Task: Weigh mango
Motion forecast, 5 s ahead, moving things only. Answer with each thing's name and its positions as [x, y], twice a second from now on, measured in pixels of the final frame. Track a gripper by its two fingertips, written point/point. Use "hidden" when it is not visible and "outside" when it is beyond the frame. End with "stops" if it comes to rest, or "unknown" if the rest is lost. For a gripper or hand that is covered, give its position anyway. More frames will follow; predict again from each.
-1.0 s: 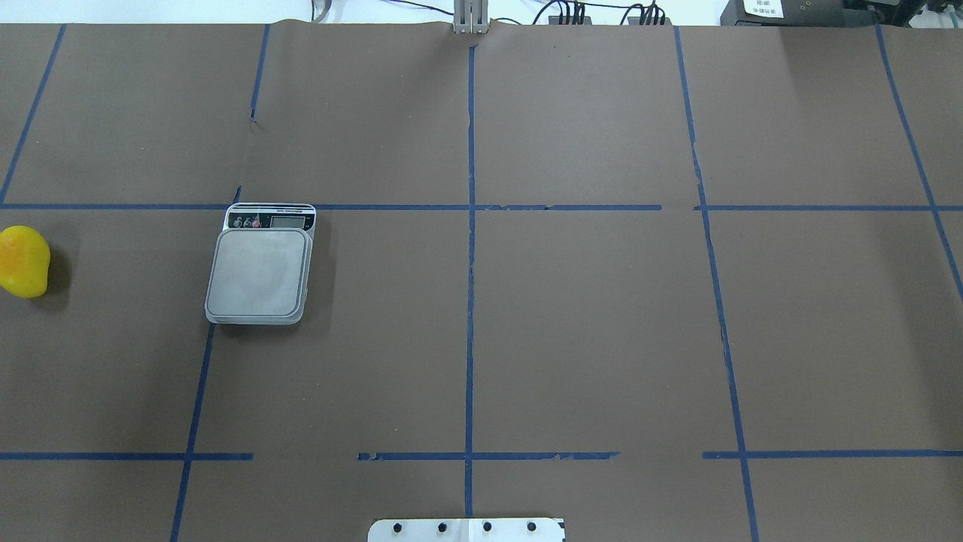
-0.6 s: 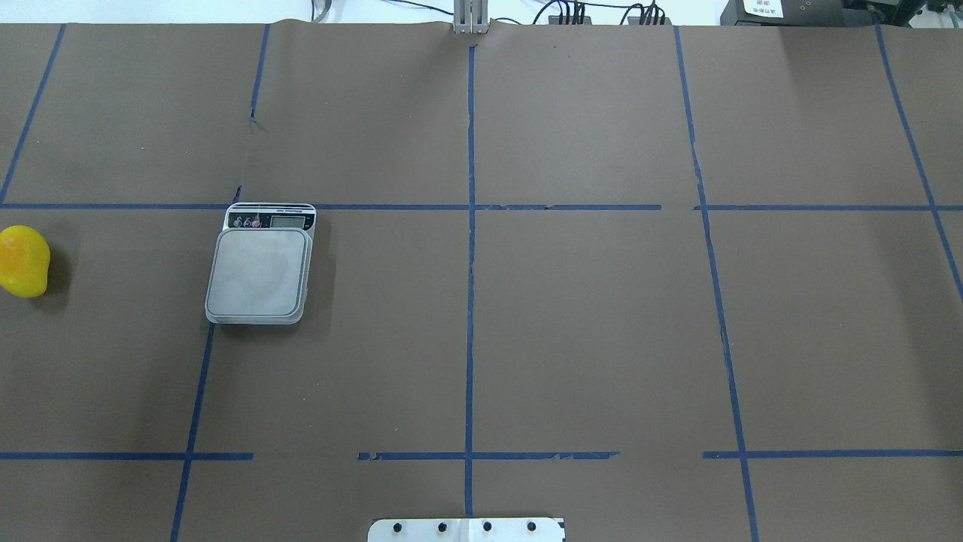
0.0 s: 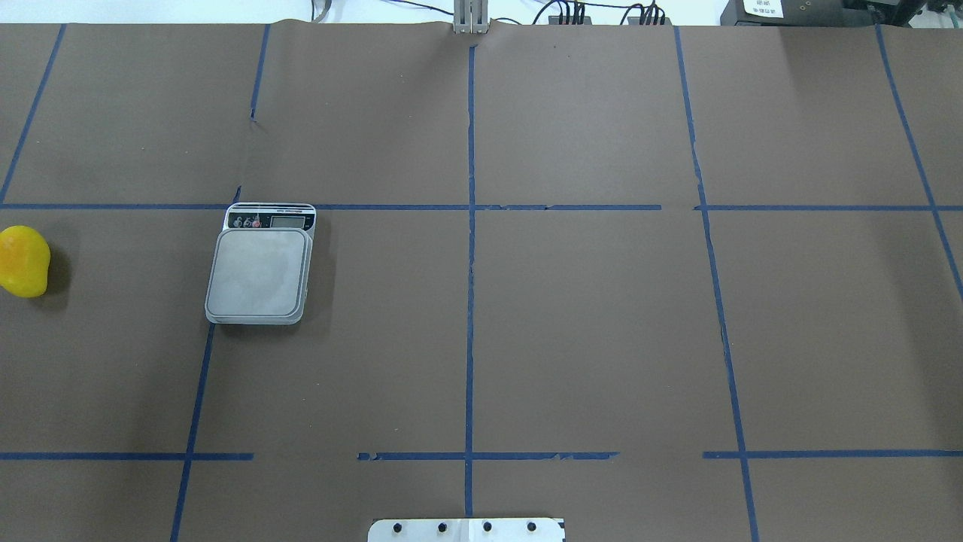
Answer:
yellow mango: [23, 262] [23, 262] [23, 262] [23, 262] [26, 262] [34, 263] [107, 239] [244, 259] [261, 264] stops
robot's left gripper: outside outside outside outside/[40, 226] outside/[52, 241] [22, 251]/[64, 241] [103, 225]/[136, 217] [231, 249]/[263, 241] [247, 255]/[280, 247] [198, 231]/[249, 221] [12, 200]/[68, 203]

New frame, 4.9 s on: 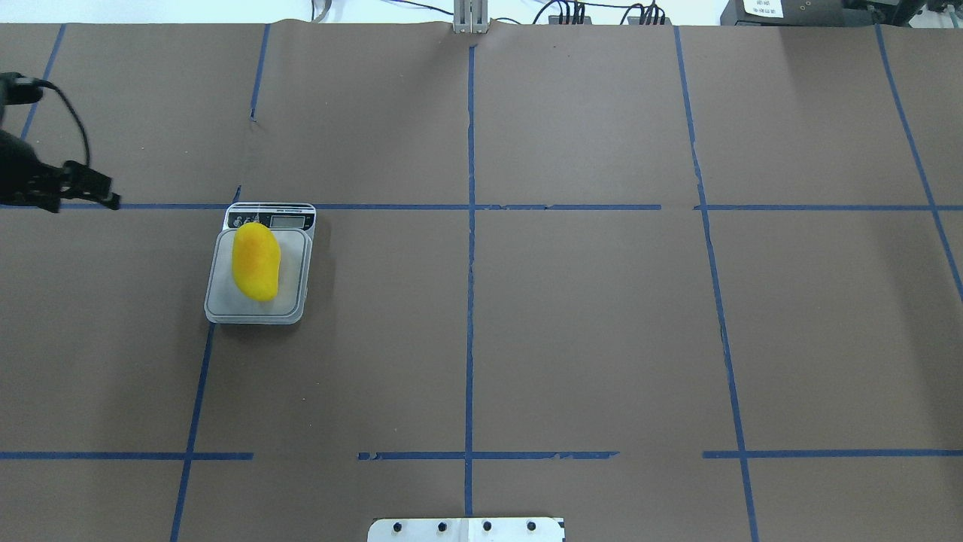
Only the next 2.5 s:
robot's left gripper: [62, 205]/[116, 204] outside outside outside outside outside

